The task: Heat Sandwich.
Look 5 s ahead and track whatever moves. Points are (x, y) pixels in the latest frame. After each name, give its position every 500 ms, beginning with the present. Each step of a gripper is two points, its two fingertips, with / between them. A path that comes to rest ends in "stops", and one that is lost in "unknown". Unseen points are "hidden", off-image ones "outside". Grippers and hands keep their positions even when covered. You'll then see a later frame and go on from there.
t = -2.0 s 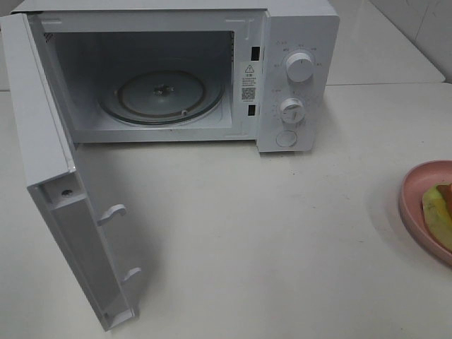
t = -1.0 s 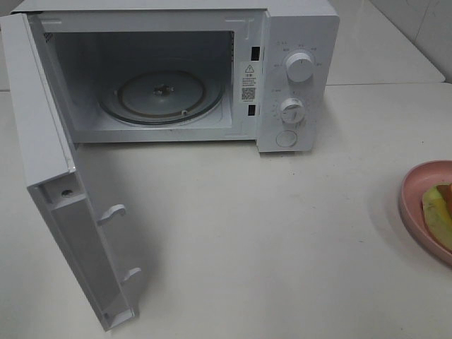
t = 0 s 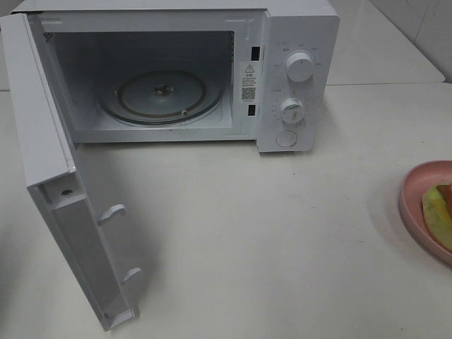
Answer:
white microwave door: (62, 167) (62, 167) (62, 167) (101, 147) (142, 107) (144, 90) (144, 86) stops
left gripper: outside outside outside (50, 109)/(61, 149) (90, 90)/(108, 119) (150, 85)/(174, 114) (195, 90)/(218, 117) (220, 89)/(244, 115) (216, 85)/(239, 111) (207, 85)/(229, 109) (183, 97)/(199, 118)

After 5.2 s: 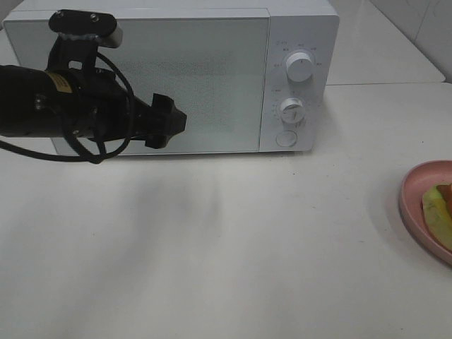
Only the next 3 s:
left gripper: (172, 103)/(185, 121) (122, 140)/(137, 175) (76, 155)/(93, 200) outside outside outside outside

